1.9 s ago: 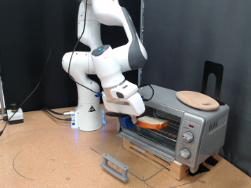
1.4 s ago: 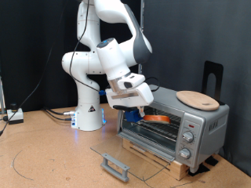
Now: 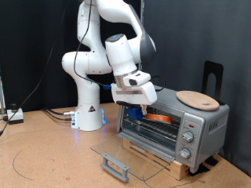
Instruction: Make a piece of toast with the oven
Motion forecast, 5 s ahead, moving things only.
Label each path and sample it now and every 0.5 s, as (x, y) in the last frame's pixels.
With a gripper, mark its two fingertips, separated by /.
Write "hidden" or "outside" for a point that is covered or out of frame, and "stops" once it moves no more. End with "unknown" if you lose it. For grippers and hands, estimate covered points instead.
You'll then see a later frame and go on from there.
slice of bread: (158, 118) (158, 119) (157, 119) (156, 119) (156, 119) (156, 119) (157, 119) (156, 122) stops
black fork with blue grip block: (135, 112) (134, 111) (132, 109) (131, 108) (130, 111) (130, 113) (129, 117) (121, 125) (117, 124) (120, 111) (122, 98)
gripper: (143, 114)/(134, 113) (142, 113)/(133, 113) (139, 112)/(131, 112) (138, 112)/(130, 111) (135, 114)/(128, 113) (136, 116)/(129, 115) (139, 116)/(131, 114) (125, 130)/(118, 128) (117, 128)/(112, 125) (116, 121)/(111, 118) (126, 99)/(119, 99)

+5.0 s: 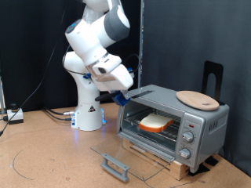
black fork with blue grip block: (122, 98) (126, 87) (141, 80) (148, 82) (154, 84) (157, 86) stops
gripper: (126, 99)/(119, 99) (131, 88)/(124, 89) (147, 80)/(138, 81) (154, 80)/(145, 81) (161, 84)/(152, 84) (169, 82)/(155, 82) (169, 64)/(156, 68) (161, 71)/(149, 74) (146, 75)/(136, 77) (131, 78)/(123, 79) (125, 85)/(124, 81)

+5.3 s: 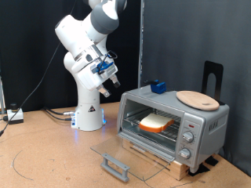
glass oven door with grey handle: (130, 157) (130, 157) (130, 157) (130, 157) (130, 157) (130, 157) (130, 157) (130, 157) (130, 156) (131, 153) (133, 145)
gripper: (110, 95)/(118, 87) (104, 101)/(114, 88) (99, 106)/(109, 89) (90, 111)/(101, 92) (81, 117)/(92, 96) (76, 133)/(89, 113) (70, 150)/(82, 130) (73, 160)/(84, 140) (90, 157)/(98, 137) (100, 146)/(106, 126) (99, 130)/(103, 110)

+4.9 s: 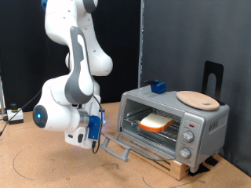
glass oven door with grey handle: (132, 146) (136, 138) (141, 130) (145, 127) (148, 124) (150, 123) stops
gripper: (99, 133)/(103, 113) (104, 119)/(106, 98) (114, 109)/(116, 89) (126, 101)/(128, 82) (122, 105)/(127, 86) (116, 107)/(123, 88) (109, 112)/(115, 91) (114, 114)/(120, 93) (125, 122)/(132, 100) (129, 124)/(135, 101) (131, 141)/(138, 117)

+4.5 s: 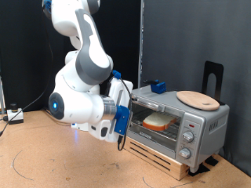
gripper: (129, 124)/(135, 101) (131, 141)/(138, 117) (135, 139)/(140, 115) (144, 159)/(150, 134) (149, 161)/(153, 136) (157, 170)/(160, 146) (165, 171)/(168, 147) (172, 164)/(175, 142) (177, 163)/(180, 141) (179, 163)/(182, 141) (181, 157)/(182, 149)

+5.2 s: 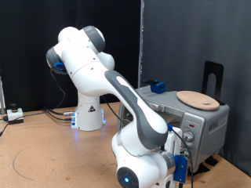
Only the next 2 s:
gripper: (181, 155)/(182, 153) (182, 156)/(182, 153) (182, 156)/(182, 153) (182, 156)/(182, 153) (187, 158)/(185, 148)

